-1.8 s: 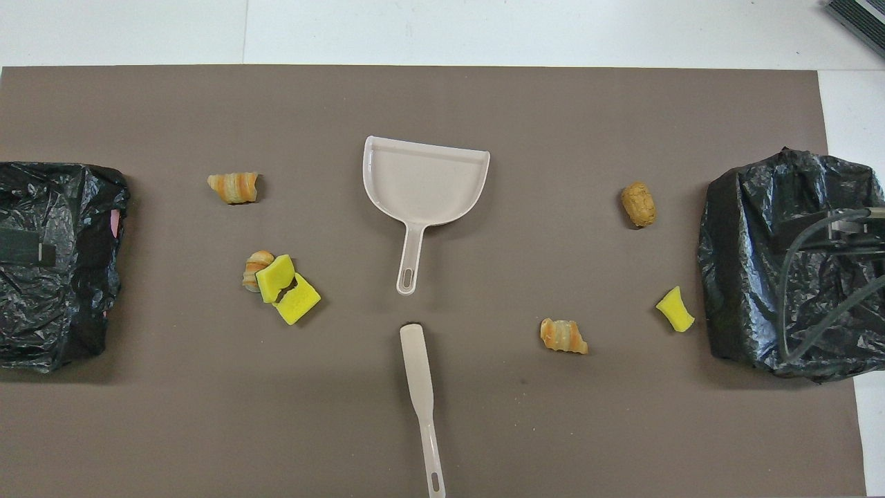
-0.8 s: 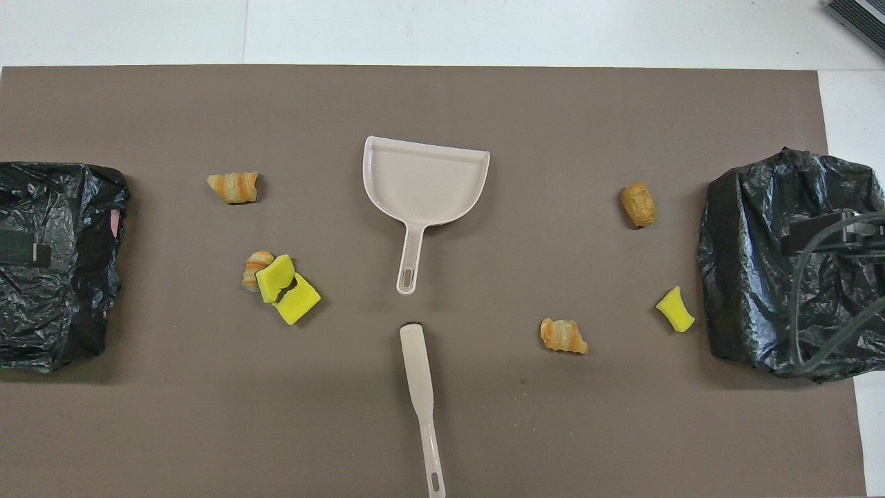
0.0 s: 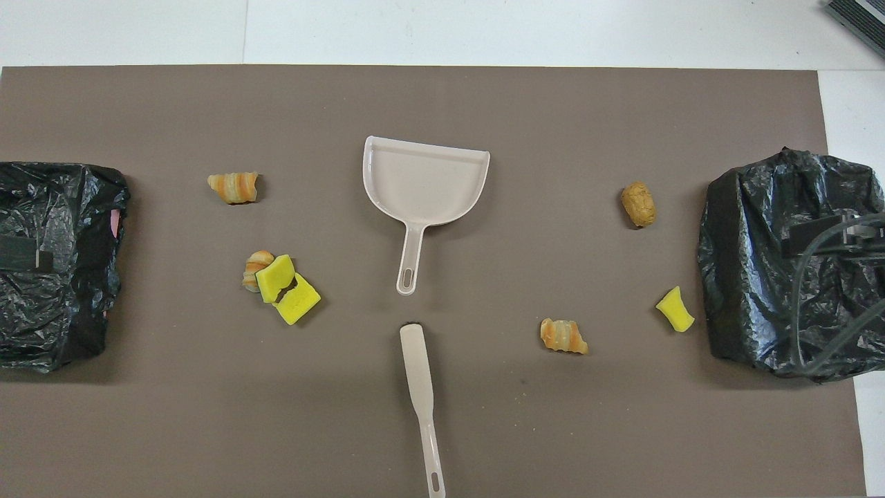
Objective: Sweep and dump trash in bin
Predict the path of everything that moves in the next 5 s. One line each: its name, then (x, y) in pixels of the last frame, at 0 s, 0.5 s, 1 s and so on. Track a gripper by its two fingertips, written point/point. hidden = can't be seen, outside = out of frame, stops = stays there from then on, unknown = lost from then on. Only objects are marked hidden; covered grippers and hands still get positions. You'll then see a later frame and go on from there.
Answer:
beige hand brush: (422, 408) (422, 408) (422, 408) (422, 408) (422, 408) (422, 408) (422, 408) (422, 408) (422, 408) (416, 410) (402, 412)
robot's left gripper: (40, 262)/outside (40, 262)/outside (42, 263)/outside (156, 274)/(76, 280) (312, 331)/(241, 335) (384, 406)/(317, 407) (448, 439)/(391, 441) (453, 434)/(400, 439) (442, 443)/(411, 445) (429, 442)/(415, 443) (400, 449)/(385, 450)
robot's right gripper: (871, 254)/(789, 248) (870, 255)/(788, 249) (858, 248)/(779, 242) (822, 229)/(749, 224) (775, 230)/(706, 222) (703, 225)/(641, 212) (617, 232)/(559, 224) (545, 241)/(490, 229) (537, 239)/(482, 227) (500, 247)/(449, 233) (464, 258)/(414, 243)

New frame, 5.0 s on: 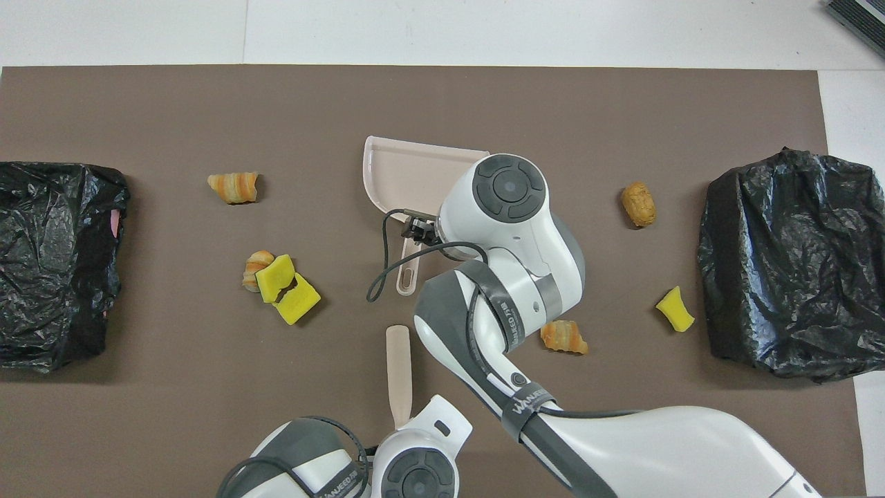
beige dustpan: (425, 205) (425, 205) (425, 205) (426, 205) (432, 186) (450, 201) (460, 234) (482, 266) (493, 289) (485, 295) (485, 296)
beige hand brush: (401, 412) (355, 411) (302, 401) (231, 364) (147, 290) (172, 293) (205, 305) (241, 305) (255, 303) (269, 317) (334, 339)
small croissant piece: (257, 270) (257, 270) (257, 270) (257, 270) (257, 270) (257, 270) (257, 270) (286, 277) (308, 282) (319, 284) (351, 289)
yellow and green sponge piece: (275, 278) (275, 278) (275, 278) (275, 278) (275, 278) (275, 278) (275, 278) (304, 281) (326, 284) (336, 286) (371, 290)
yellow sponge piece: (297, 300) (297, 300) (297, 300) (297, 300) (297, 300) (297, 300) (297, 300) (325, 309) (346, 315) (355, 320) (384, 333)
robot's left gripper: (398, 450)/(383, 451) (361, 454)/(345, 453) (288, 439)/(271, 439) (213, 386)/(195, 387) (149, 312)/(132, 315) (182, 329)/(166, 332) (241, 345)/(225, 347) (292, 356)/(276, 358) (255, 329)/(239, 334) (290, 353)/(275, 356) (347, 370)/(333, 373)
robot's right gripper: (462, 259)/(412, 244) (439, 265)/(393, 252) (429, 262)/(398, 255) (428, 251)/(411, 250) (454, 233)/(437, 235) (512, 245)/(499, 257) (549, 261)/(547, 278) (572, 249)/(575, 266) (555, 258)/(559, 274) (552, 268)/(555, 285) (552, 270)/(555, 287)

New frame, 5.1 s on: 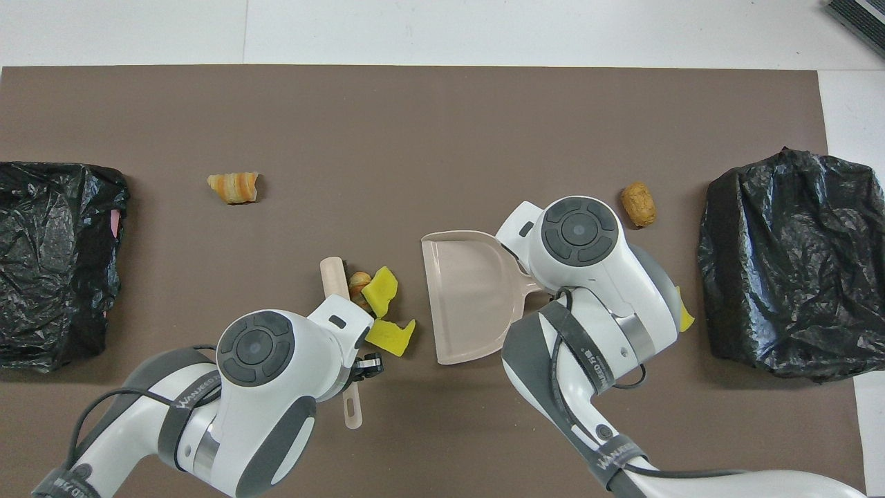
beige dustpan: (485, 296) (485, 296) (485, 296) (485, 296) (485, 296) (485, 296) (485, 296) (485, 296) (485, 296) (489, 283) (494, 277)
beige hand brush: (343, 340) (390, 350) (387, 353) (359, 364) (403, 358) (420, 353) (363, 319) (250, 268) (158, 242) (183, 229) (238, 245)
striped croissant piece: (234, 187) (234, 187) (234, 187) (234, 187) (234, 187) (234, 187) (234, 187) (234, 187) (234, 187) (234, 187) (281, 192)
small croissant piece: (359, 289) (379, 293) (379, 293) (378, 295) (405, 284) (417, 279) (412, 282) stops
yellow and green sponge piece: (380, 290) (404, 290) (404, 292) (400, 292) (425, 288) (452, 286) (465, 285) (465, 285) (465, 285) (465, 272) (469, 266)
yellow sponge piece: (391, 336) (406, 342) (407, 343) (405, 342) (441, 330) (458, 325) (458, 325) (458, 325) (458, 325) (458, 313) (461, 309)
robot's left gripper: (358, 371)/(343, 374) (410, 382)/(395, 386) (405, 384)/(390, 388) (377, 394)/(363, 399) (425, 402)/(411, 406) (449, 379)/(435, 383) (386, 356)/(370, 359) (261, 298)/(245, 302) (148, 267)/(131, 269) (190, 259)/(174, 259) (245, 281)/(230, 280)
robot's right gripper: (552, 270)/(555, 287) (553, 270)/(555, 287) (553, 270)/(555, 287) (553, 270)/(555, 287) (553, 270)/(555, 287) (553, 270)/(555, 287) (553, 270)/(555, 287) (553, 270)/(555, 287) (553, 270)/(555, 287) (556, 260)/(558, 278) (566, 257)/(567, 275)

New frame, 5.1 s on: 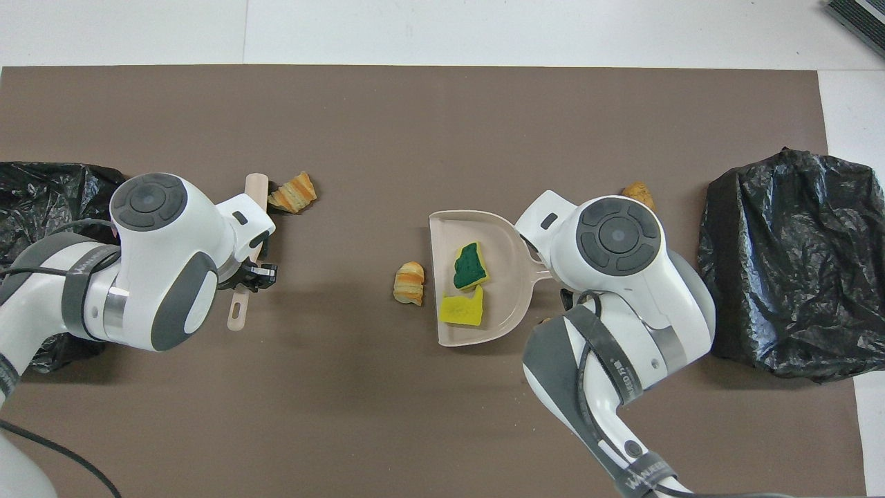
beige hand brush: (249, 249) (281, 261) (356, 304) (391, 318) (343, 270) (292, 211) (327, 227) (382, 282) (417, 317) (421, 314) (413, 304)
striped croissant piece: (293, 194) (318, 192) (351, 194) (351, 194) (351, 194) (351, 194) (367, 222) (404, 265) (435, 288) stops
small croissant piece: (409, 284) (409, 284) (411, 284) (422, 284) (420, 282) (413, 281) (413, 281) (431, 301) (451, 325) stops
yellow sponge piece: (462, 308) (459, 311) (459, 313) (459, 313) (459, 313) (459, 313) (459, 313) (471, 317) (484, 322) stops
robot's left gripper: (254, 283)/(239, 283) (317, 306)/(303, 305) (362, 340)/(347, 338) (421, 375)/(406, 375) (353, 305)/(338, 304) (279, 237)/(264, 236) (318, 249)/(304, 247) (385, 320)/(371, 317) (425, 355)/(411, 354) (430, 351)/(415, 351) (423, 338)/(408, 339)

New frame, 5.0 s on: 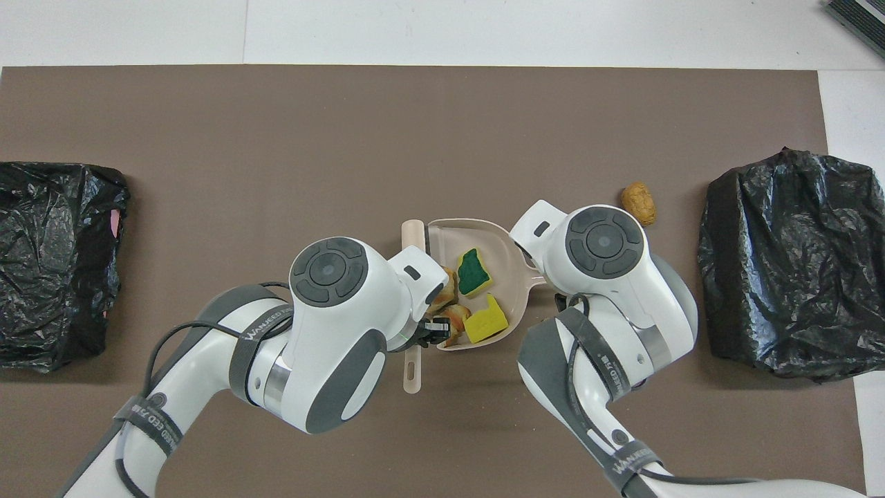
beige dustpan: (491, 284) (498, 277) (506, 273) (513, 265) (510, 255) (533, 237) (579, 224) (666, 214) (744, 220) (836, 243) (879, 262)
beige hand brush: (413, 304) (405, 295) (326, 296) (337, 353) (386, 387) (411, 395) (420, 397) (428, 403) stops
striped croissant piece: (440, 289) (442, 282) (444, 278) (447, 273) (442, 264) (463, 247) (507, 234) (586, 221) (660, 223) (684, 228) (671, 208)
small croissant piece: (451, 324) (456, 318) (458, 317) (466, 313) (463, 305) (484, 289) (527, 277) (603, 266) (674, 270) (770, 288) (835, 305)
yellow and green sponge piece: (473, 273) (478, 266) (484, 263) (491, 253) (488, 241) (511, 224) (555, 212) (638, 205) (714, 211) (815, 234) (874, 253)
yellow sponge piece: (485, 322) (491, 315) (498, 313) (507, 305) (505, 296) (529, 281) (573, 270) (651, 264) (724, 271) (822, 293) (876, 311)
robot's left gripper: (424, 339)/(409, 340) (416, 330)/(400, 331) (339, 334)/(322, 336) (339, 387)/(322, 389) (404, 425)/(388, 427) (423, 432)/(408, 433) (428, 430)/(413, 431) (438, 429)/(409, 430) (446, 424)/(393, 428) (413, 368)/(360, 383) (325, 322)/(267, 343)
robot's right gripper: (558, 264)/(559, 281) (565, 258)/(566, 275) (576, 255)/(577, 272) (586, 245)/(589, 262) (578, 234)/(581, 252) (602, 219)/(605, 238) (650, 202)/(653, 221) (743, 201)/(745, 221) (826, 214)/(827, 235) outside outside

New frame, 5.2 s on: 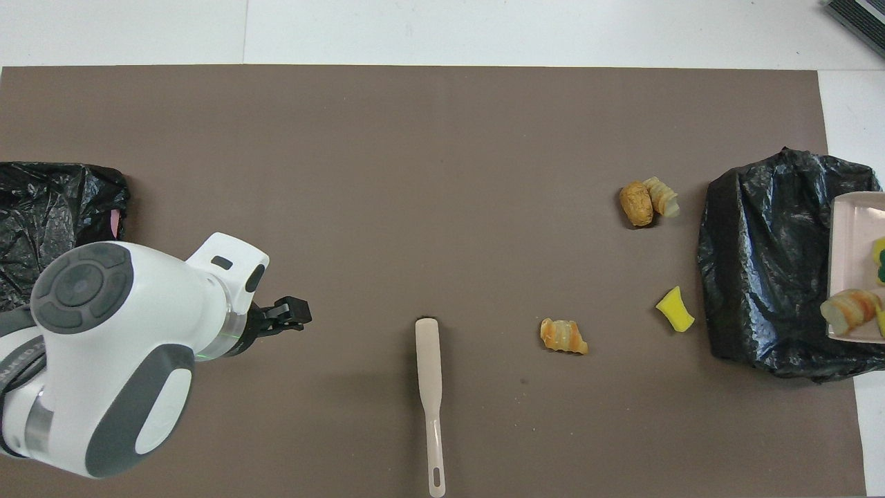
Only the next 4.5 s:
beige dustpan: (884, 267) (884, 250) (884, 251) (884, 252) (884, 253) (884, 257) (884, 249) (884, 258) (884, 259) (865, 259)
small croissant piece: (850, 310) (772, 293) stops
yellow and green sponge piece: (884, 259) (864, 239) (869, 240) (874, 241) (883, 243) (867, 243) (884, 247) (856, 258) (844, 265) hidden
yellow sponge piece: (884, 315) (858, 293) (837, 295) (816, 297) (823, 304) (827, 306) (831, 307) (827, 306) (831, 307) hidden
robot's left gripper: (296, 321)/(237, 343) (219, 314)/(158, 333) (148, 295)/(81, 306) (91, 292)/(10, 301) (79, 303)/outside stops

